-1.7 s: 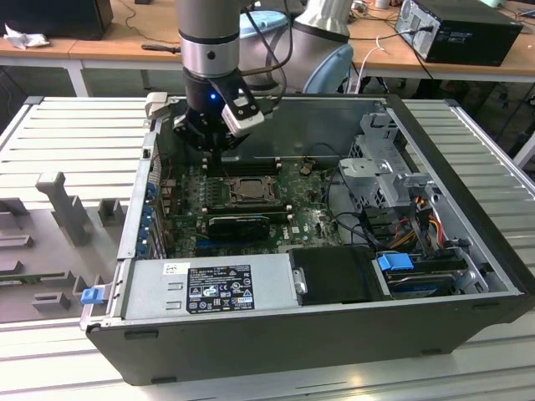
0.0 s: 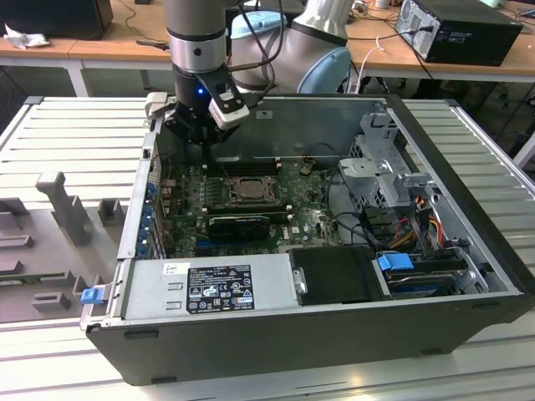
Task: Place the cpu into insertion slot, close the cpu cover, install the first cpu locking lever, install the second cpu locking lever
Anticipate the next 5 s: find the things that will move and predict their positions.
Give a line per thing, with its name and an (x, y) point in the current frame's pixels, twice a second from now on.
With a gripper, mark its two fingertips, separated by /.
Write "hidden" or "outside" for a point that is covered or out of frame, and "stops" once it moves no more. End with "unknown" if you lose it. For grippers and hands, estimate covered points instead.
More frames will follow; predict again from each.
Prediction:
first metal CPU locking lever: (224, 170) (224, 170) (224, 170) (224, 169) (226, 169) (227, 169) (229, 168) (235, 169) (247, 170) stops
gripper: (208, 160)/(207, 160) (208, 159)/(208, 159) (209, 159)/(209, 159) (212, 159)/(212, 159) (215, 159)/(215, 159) (218, 159)/(218, 159) (222, 159)/(222, 159) (227, 159)/(226, 159) (230, 159)/(229, 159) (234, 160)/(233, 160) (241, 160)/(241, 160)

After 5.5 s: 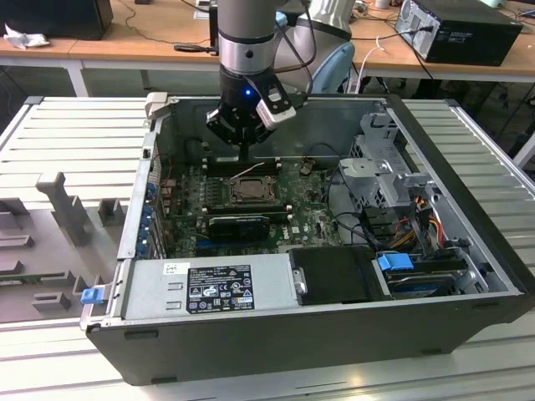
gripper: (244, 160)/(244, 160) (243, 156)/(243, 156) (243, 156)/(243, 156) (243, 157)/(243, 157) (246, 160)/(246, 160) (250, 164)/(250, 164) (252, 165)/(251, 165) (255, 166)/(254, 166) (256, 168)/(255, 168) (257, 170)/(257, 170) (258, 172)/(258, 172)

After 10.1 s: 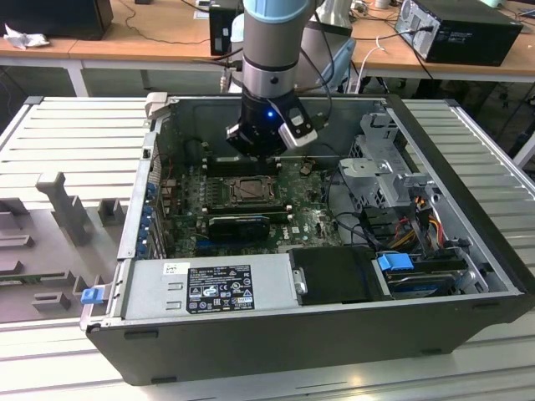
gripper: (260, 169)/(260, 169) (261, 168)/(261, 168) (262, 173)/(261, 174) (263, 181)/(262, 181) (262, 187)/(262, 187) (262, 194)/(262, 194) (251, 195)/(250, 195) (243, 198)/(243, 198) (236, 201)/(235, 201) stops

